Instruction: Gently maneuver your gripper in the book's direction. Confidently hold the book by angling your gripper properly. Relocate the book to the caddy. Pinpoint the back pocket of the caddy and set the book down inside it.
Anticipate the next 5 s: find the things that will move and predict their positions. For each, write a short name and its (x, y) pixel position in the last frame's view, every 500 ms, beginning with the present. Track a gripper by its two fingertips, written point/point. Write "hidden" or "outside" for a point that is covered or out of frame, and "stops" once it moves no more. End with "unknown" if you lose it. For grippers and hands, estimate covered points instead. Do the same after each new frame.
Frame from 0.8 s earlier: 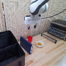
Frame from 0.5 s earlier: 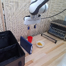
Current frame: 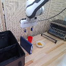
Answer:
dark blue book: (26, 45) (26, 45) (26, 45) (26, 45) (26, 45) (26, 45) (26, 40) (26, 34) (27, 30) (26, 28) (26, 27)
gripper: (31, 30)/(26, 32) (29, 34)/(23, 36) (28, 39)/(22, 40) (27, 41)/(22, 43) (26, 42)/(22, 43) (25, 42)/(23, 42) (24, 38)/(23, 38) (25, 30)/(24, 31) (27, 26)/(25, 26) (28, 24)/(26, 24) (29, 23)/(28, 23)

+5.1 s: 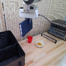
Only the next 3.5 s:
dark blue book: (26, 27) (26, 24) (23, 23) (19, 22) (13, 25) (6, 27) (1, 26) (0, 30)
gripper: (29, 23)/(28, 23) (29, 21)/(28, 20) (27, 20)/(26, 20) (23, 19)/(22, 18) (17, 21)/(16, 21) (11, 24)/(10, 23) (5, 23)/(4, 22) (4, 27)/(3, 26)

